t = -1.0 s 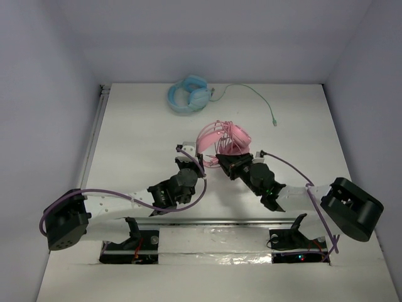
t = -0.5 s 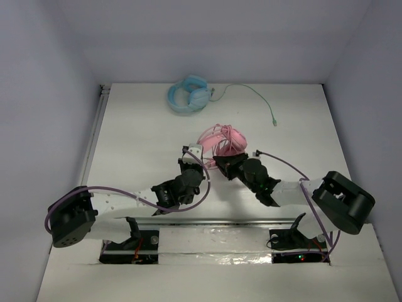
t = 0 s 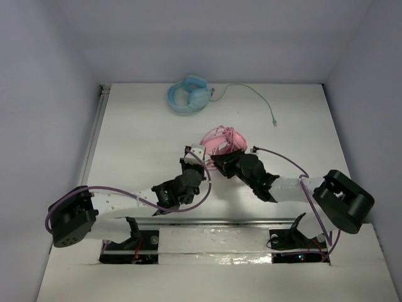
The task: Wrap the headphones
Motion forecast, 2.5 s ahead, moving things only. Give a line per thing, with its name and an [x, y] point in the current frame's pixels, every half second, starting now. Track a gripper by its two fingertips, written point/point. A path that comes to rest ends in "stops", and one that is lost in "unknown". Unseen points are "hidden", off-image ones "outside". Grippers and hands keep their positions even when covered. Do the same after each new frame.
pink headphones: [223, 147] [222, 149] [225, 160] [227, 168] [214, 159] [214, 157]
robot's left gripper: [199, 157]/[202, 157] [198, 159]/[201, 160] [199, 161]/[202, 161] [200, 164]/[203, 164] [188, 159]/[190, 158] [174, 147]/[190, 141]
robot's right gripper: [211, 155]/[212, 158] [203, 157]/[206, 162] [197, 152]/[202, 157] [206, 129]/[212, 133] [232, 123]/[232, 123] [249, 122]/[264, 126]

